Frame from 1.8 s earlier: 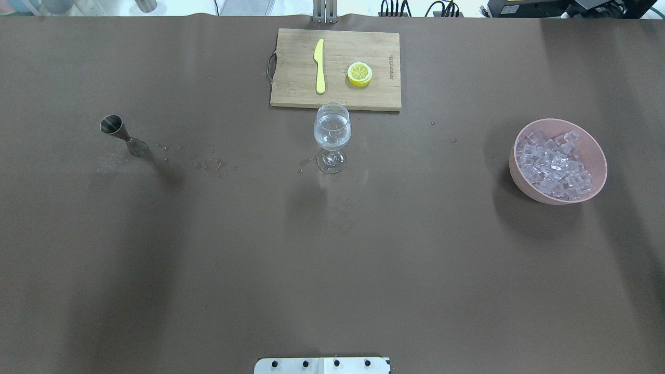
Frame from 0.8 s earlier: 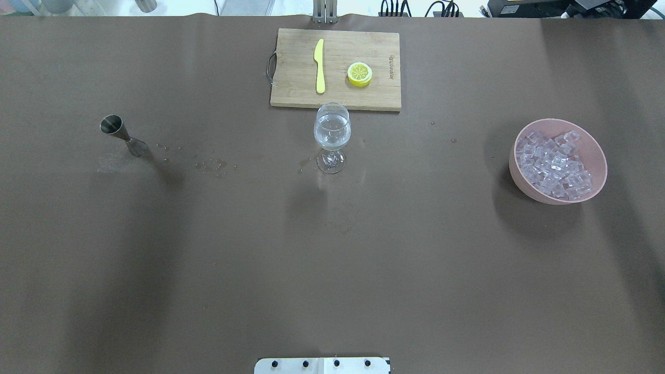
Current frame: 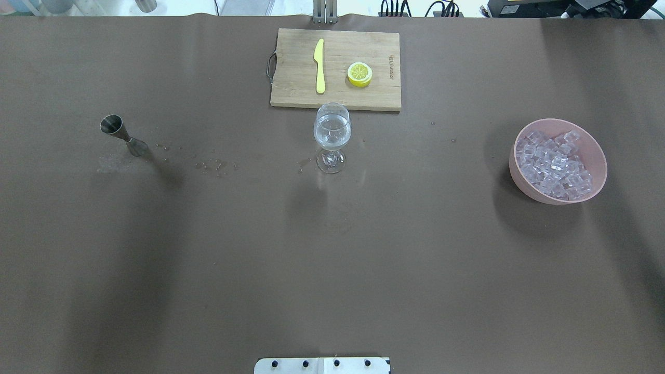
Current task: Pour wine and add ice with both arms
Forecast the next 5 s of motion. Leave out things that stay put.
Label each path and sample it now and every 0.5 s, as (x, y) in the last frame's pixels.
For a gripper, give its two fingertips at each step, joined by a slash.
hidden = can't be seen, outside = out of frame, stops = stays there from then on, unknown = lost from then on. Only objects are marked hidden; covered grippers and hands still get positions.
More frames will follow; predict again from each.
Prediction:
robot's left gripper: outside outside outside outside outside outside/(42, 77) (33, 88)/(86, 96) (46, 102)/(103, 103) (80, 111)/(129, 99) (78, 112)/(123, 96) (80, 119)/(122, 103)

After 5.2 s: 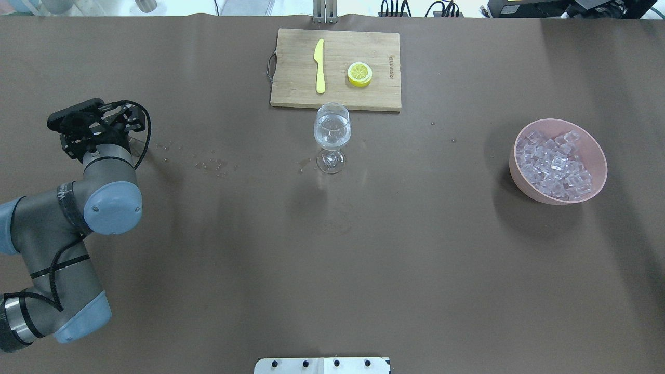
steel jigger: (124, 136) (124, 136) (124, 136) (124, 136) (123, 136) (123, 133) (135, 127) (160, 125) (187, 140) (206, 151) (217, 143)
robot's left gripper: (81, 121)/(123, 105) (81, 124)/(122, 109) (92, 130)/(131, 116) (103, 136)/(140, 123) (108, 133)/(134, 125) (116, 130)/(127, 126) (129, 122)/(140, 118) (160, 117)/(171, 116) (202, 133)/(212, 137) (219, 145)/(227, 153) (227, 138)/(233, 147)

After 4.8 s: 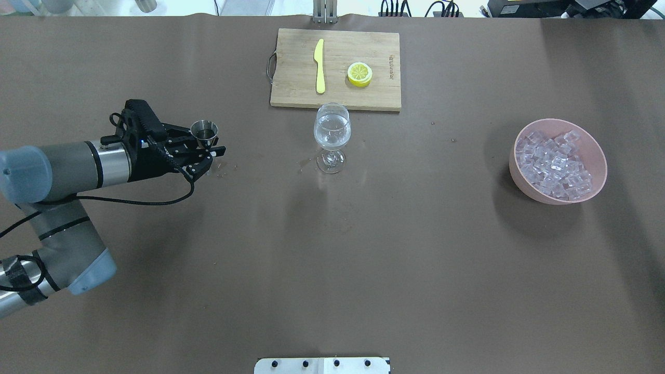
steel jigger: (205, 148) (233, 137) (260, 131) (286, 133) (290, 132) (295, 131) (299, 130) stops
robot's left gripper: (219, 142)/(226, 150) (242, 135)/(247, 144) (273, 130)/(278, 139) (294, 133)/(299, 143) (308, 136)/(314, 146) (307, 132)/(313, 142) (305, 129)/(311, 139) stops

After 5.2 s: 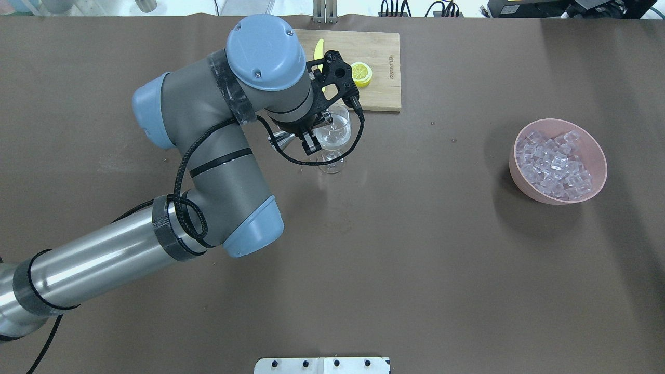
steel jigger: (301, 128) (297, 122) (297, 117) (305, 117) hidden hidden hidden hidden hidden hidden (264, 82)
robot's left gripper: (301, 125)/(307, 136) (297, 117)/(302, 129) (295, 111)/(299, 123) (300, 111)/(303, 123) (295, 100)/(296, 114) (297, 99)/(298, 112) (301, 103)/(301, 116) (302, 102)/(301, 115) (305, 102)/(305, 116) (304, 102)/(305, 115) (269, 79)/(272, 92)

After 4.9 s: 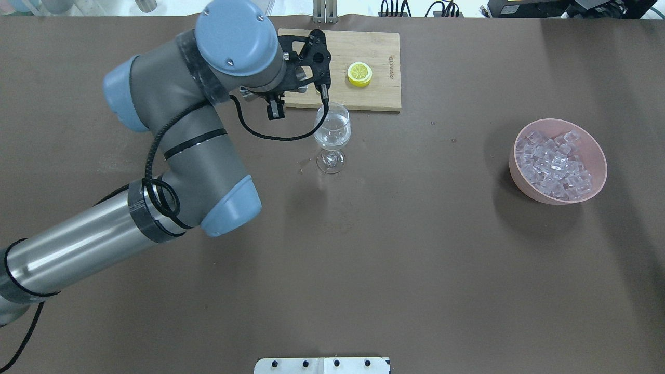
steel jigger: (273, 84) (216, 70) (201, 79) (181, 90) (175, 108) (128, 126) (114, 131) (101, 136) (106, 139) stops
robot's left gripper: (277, 83)/(279, 96) (228, 70)/(231, 82) (206, 85)/(212, 95) (189, 89)/(198, 95) (185, 105)/(197, 106) (130, 118)/(141, 117) (98, 115)/(110, 113) (96, 125)/(107, 124) (102, 132)/(113, 131) (105, 132)/(118, 131) (90, 132)/(126, 129)

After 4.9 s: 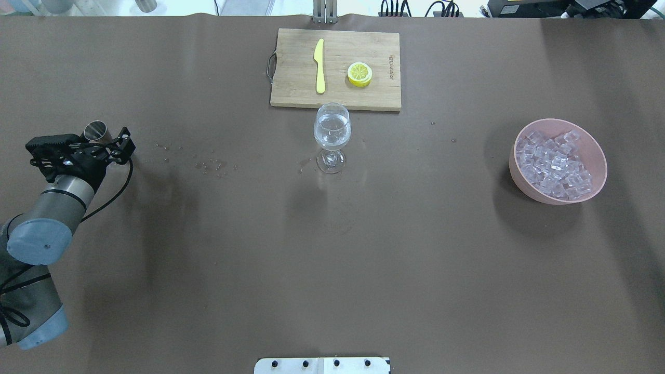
robot's left gripper: (93, 133)/(126, 130) (77, 121)/(116, 120) (41, 104)/(82, 109) outside outside outside outside outside stops
robot's right gripper: outside outside outside outside outside outside outside (664, 141)/outside (584, 153)/(631, 156) (543, 157)/(587, 159) (546, 163)/(576, 163)

